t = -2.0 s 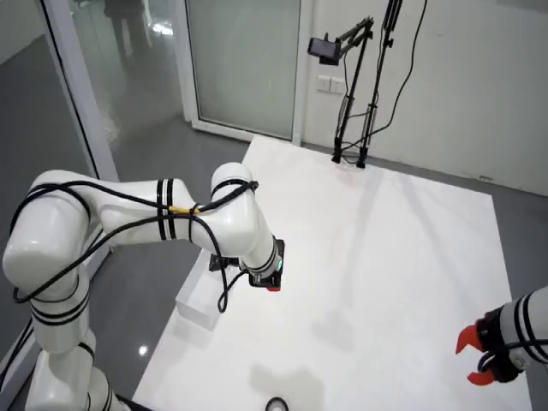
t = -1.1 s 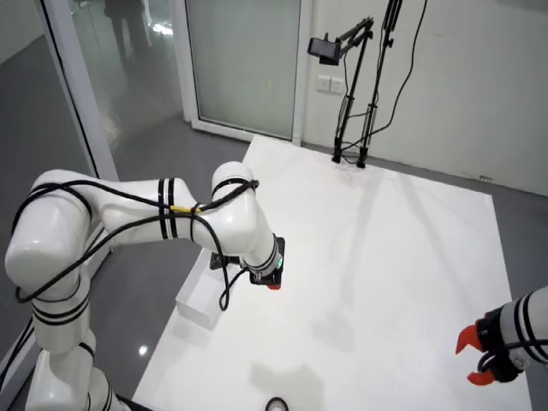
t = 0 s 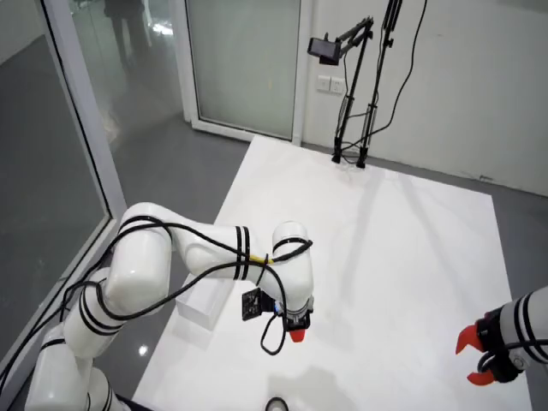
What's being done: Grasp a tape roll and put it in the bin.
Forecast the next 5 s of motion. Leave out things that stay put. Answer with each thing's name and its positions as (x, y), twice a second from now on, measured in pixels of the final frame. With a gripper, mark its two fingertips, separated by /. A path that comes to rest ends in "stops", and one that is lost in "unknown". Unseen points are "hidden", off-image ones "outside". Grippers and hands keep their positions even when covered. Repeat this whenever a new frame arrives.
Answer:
black tape roll: (277, 408) (277, 408) (277, 408) (277, 408) (277, 408) (276, 407) (276, 406) (276, 402) (273, 379) (253, 324) (236, 305)
gripper: (296, 315)/(297, 343) (280, 336)/(282, 371) (277, 362)/(279, 398) (275, 378)/outside (274, 386)/outside (274, 385)/outside (276, 387)/outside (278, 400)/(278, 401) (276, 373)/(276, 373) (252, 308)/(252, 309) (224, 262)/(224, 263)

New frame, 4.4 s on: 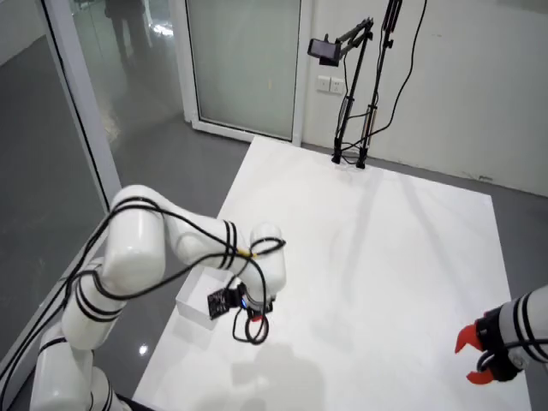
black tape roll: (257, 328) (240, 309) (223, 289) (205, 270) (209, 272) (213, 274) (213, 274) (213, 274) hidden hidden hidden
gripper: (258, 320)/(258, 321) (229, 269)/(229, 269) (210, 253)/(210, 253) (206, 262)/(207, 263) (207, 262)/(216, 289) (219, 276)/(219, 276) (229, 248)/(229, 248) (256, 260)/(256, 260) (273, 308)/(273, 308) (273, 340)/(273, 340) (272, 334)/(272, 335)

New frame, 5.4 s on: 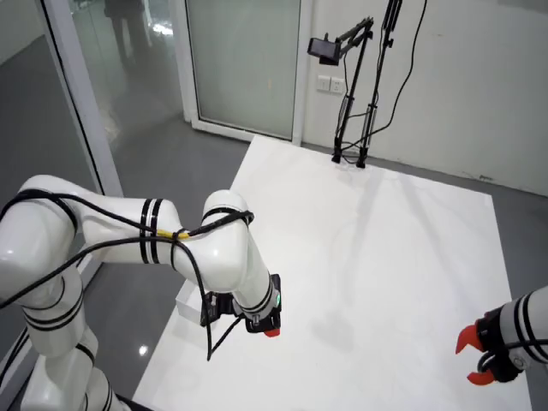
gripper: (271, 328)/(271, 329) (270, 311)/(270, 311) (265, 286)/(265, 287) (266, 289)/(266, 289) (268, 297)/(268, 297) (266, 288)/(266, 288) (265, 285)/(265, 285) (267, 292)/(267, 293) stops

